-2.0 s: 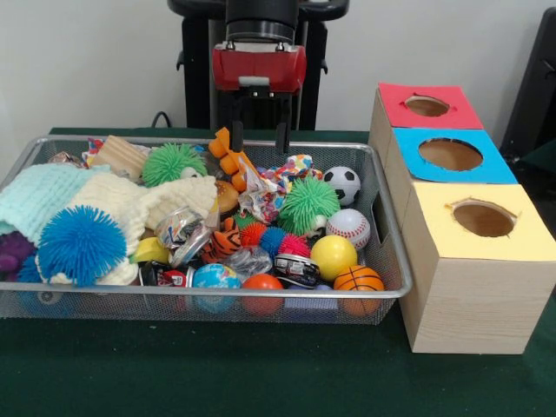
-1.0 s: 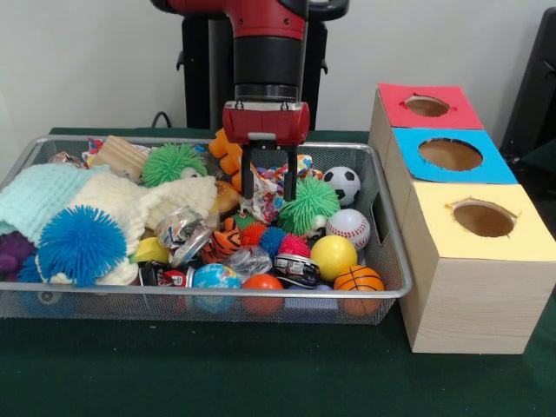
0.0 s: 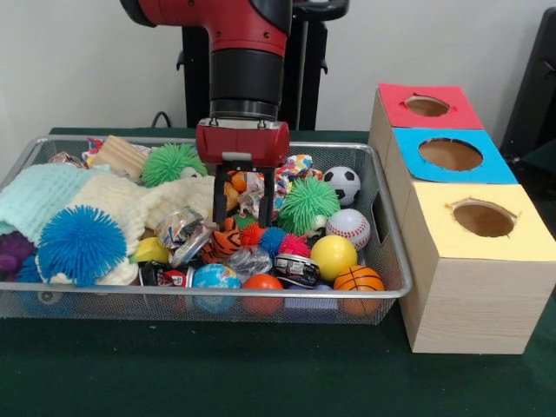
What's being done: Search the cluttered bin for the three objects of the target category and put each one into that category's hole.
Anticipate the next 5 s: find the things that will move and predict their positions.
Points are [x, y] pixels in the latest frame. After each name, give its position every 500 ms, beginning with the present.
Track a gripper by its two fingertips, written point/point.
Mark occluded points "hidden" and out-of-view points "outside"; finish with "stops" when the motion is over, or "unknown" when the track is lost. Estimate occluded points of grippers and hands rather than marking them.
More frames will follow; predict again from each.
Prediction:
gripper: [254, 226]/[220, 223] [241, 235]/[207, 232] [236, 234]/[203, 231] [221, 231]/[188, 227] [220, 227]/[187, 223] [224, 222]/[192, 218] [228, 217]/[196, 213] [234, 215]/[202, 211] [243, 213]/[211, 210] [248, 218]/[218, 214] [257, 223]/[227, 220]

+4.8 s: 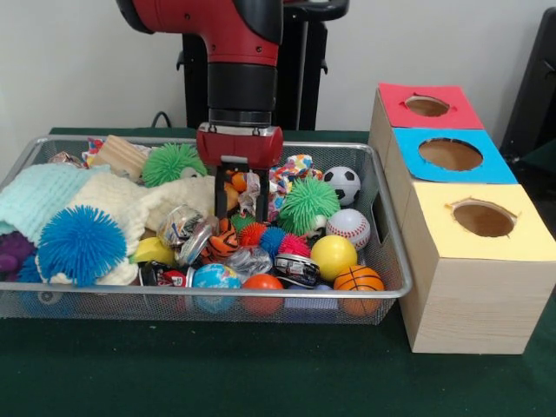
crushed silver patterned can: [187, 235] [185, 235] [186, 237] [184, 236] [179, 235] [183, 236] [188, 236] [190, 237] [191, 238] [195, 238] [198, 238]
gripper: [252, 221]/[222, 218] [261, 227]/[231, 224] [253, 235]/[222, 232] [250, 237]/[218, 233] [237, 233]/[206, 228] [228, 229]/[197, 223] [229, 232]/[199, 227] [231, 239]/[201, 234] [242, 250]/[213, 246] [237, 252]/[230, 251] [252, 252]/[252, 252]

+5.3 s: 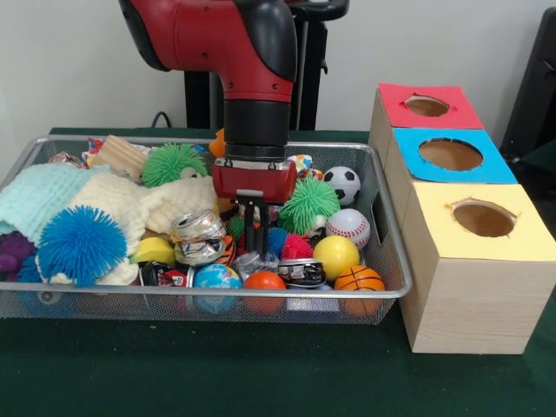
crushed silver patterned can: [198, 238] [196, 238] [193, 237] stops
gripper: [252, 252]/[252, 252] [270, 248]/[239, 245] [263, 242]/[232, 238] [248, 237]/[217, 233] [247, 241]/[217, 236] [253, 249]/[223, 245] [253, 247]/[223, 243] [247, 238]/[216, 233] [245, 233]/[213, 228] [256, 242]/[226, 237] [265, 244]/[235, 240]

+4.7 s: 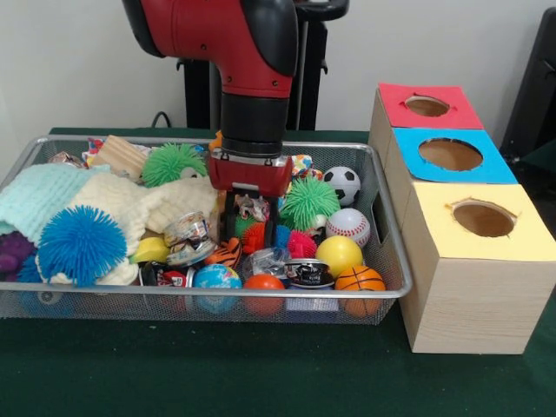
small plush tiger: [223, 253] [223, 253] [223, 253] [221, 253] [221, 253] [221, 254] [220, 254] [220, 254] [228, 254] [236, 256] [240, 252]
crushed silver patterned can: [189, 239] [189, 239] [187, 239] [150, 243] [155, 255] [158, 258] stops
crumpled clear plastic: [266, 263] [266, 263] [266, 263] [266, 263] [266, 263] [266, 263] [266, 263] [266, 263] [275, 260] [282, 263] [284, 264]
gripper: [260, 244]/[231, 240] [265, 242]/[236, 237] [250, 236]/[218, 231] [204, 254]/[173, 247] [193, 268]/[163, 261] [195, 261]/[164, 255] [209, 256]/[179, 251] [220, 261]/[190, 257] [239, 269]/[211, 266] [235, 274]/[232, 274] [240, 273]/[238, 273]

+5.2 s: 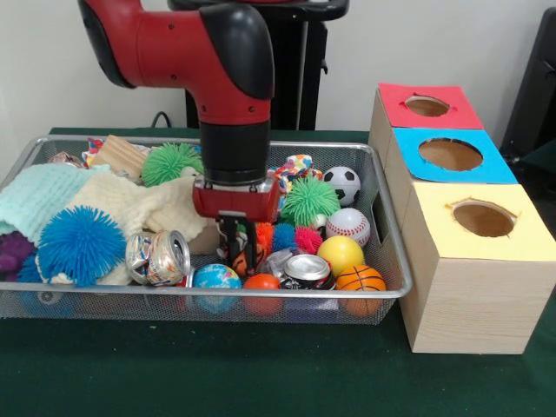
small plush tiger: [242, 250] [239, 199] [261, 145] [322, 106] [375, 88] [400, 78] [411, 75] [413, 83] [423, 84] [425, 85] [420, 88]
gripper: [239, 267]/[237, 267] [231, 209]/[229, 209] [257, 151]/[255, 151] [325, 118]/[323, 118] [375, 98]/[373, 98] [405, 82]/[403, 82] [406, 84]/[404, 84] [408, 92]/[406, 92] [423, 91]/[422, 91] [427, 95]/[404, 93] [419, 98]/[392, 95]

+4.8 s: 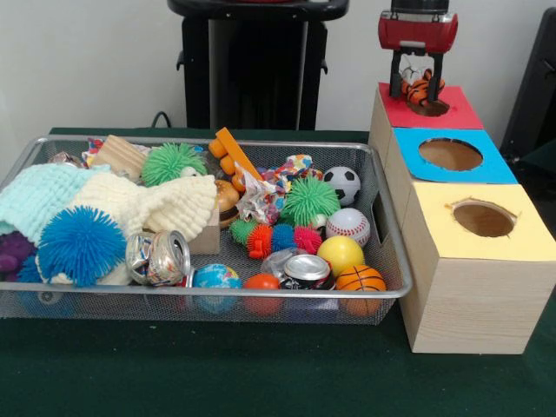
small plush tiger: [421, 88] [419, 88] [418, 89] [427, 97] stops
gripper: [421, 98]/[394, 95] [419, 98]/[391, 95] [419, 92]/[391, 90] [411, 93]/[381, 92] [415, 90]/[384, 90] [412, 84]/[411, 84] [413, 86]/[413, 86] [408, 94]/[408, 94] [408, 94]/[408, 94] [407, 86]/[407, 86] [400, 90]/[400, 90]

